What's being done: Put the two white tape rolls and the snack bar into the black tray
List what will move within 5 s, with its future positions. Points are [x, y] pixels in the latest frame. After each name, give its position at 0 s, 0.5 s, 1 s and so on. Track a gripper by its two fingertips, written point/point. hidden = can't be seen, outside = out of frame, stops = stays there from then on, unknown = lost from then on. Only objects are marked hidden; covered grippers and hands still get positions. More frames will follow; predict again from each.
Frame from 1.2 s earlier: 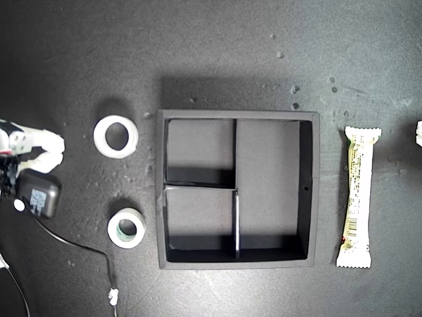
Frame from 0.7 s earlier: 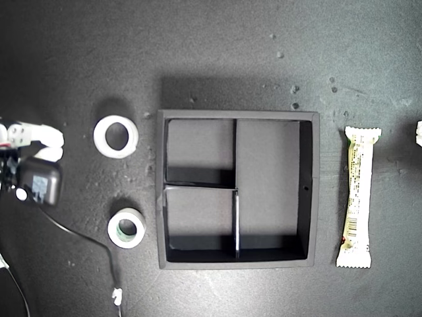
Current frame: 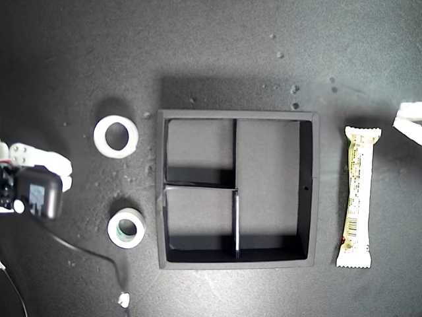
white tape roll: [116, 137] [116, 137] [116, 137] [116, 137] [114, 134] [115, 133] [138, 154] [172, 177] [190, 171] [209, 165] [212, 164]
wrapped snack bar: [358, 197] [358, 197] [358, 197] [358, 197] [358, 197] [357, 198] [364, 205] [356, 215] [310, 214] [263, 212] [253, 212]
robot's left gripper: [66, 174]/[66, 174] [119, 177]/[122, 159] [112, 160]/[122, 137] [103, 159]/[114, 138] [104, 155]/[109, 143] [114, 147]/[114, 145] [142, 178]/[143, 177] [175, 181]/[176, 179] [190, 170]/[191, 169] [181, 178]/[192, 164] [131, 193]/[138, 178]
robot's right gripper: [393, 122]/[393, 122] [398, 134]/[398, 133] [404, 205]/[396, 192] [400, 223]/[383, 213] [392, 208]/[375, 195] [376, 204]/[355, 191] [357, 211]/[346, 206] [346, 248]/[342, 246] [289, 252]/[283, 249] [298, 245]/[267, 229] [352, 220]/[330, 201]

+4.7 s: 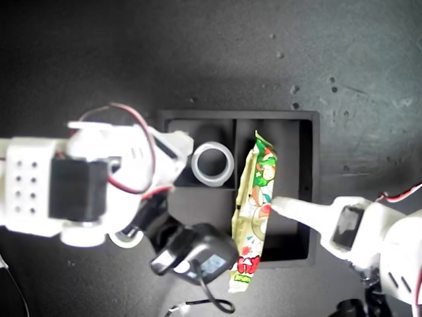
white tape roll with green core: [127, 228] [127, 228] [127, 228] [126, 227] [124, 217] [144, 221] [170, 230] [195, 238] [198, 237] stops
robot's left gripper: [164, 173]/[176, 157] [117, 221]/[121, 208] [129, 259]/[132, 247] [128, 249]/[131, 239] [122, 231]/[123, 229] [181, 239]/[182, 237] [184, 253]/[189, 244] [180, 286]/[192, 265] [139, 214]/[140, 208] [62, 144]/[62, 143] [59, 146]/[59, 146]
robot's right gripper: [320, 227]/[287, 208] outside outside outside outside [421, 169]/[417, 153] [419, 170]/[415, 154] [419, 166]/[415, 149] outside outside [416, 143]/[416, 143]

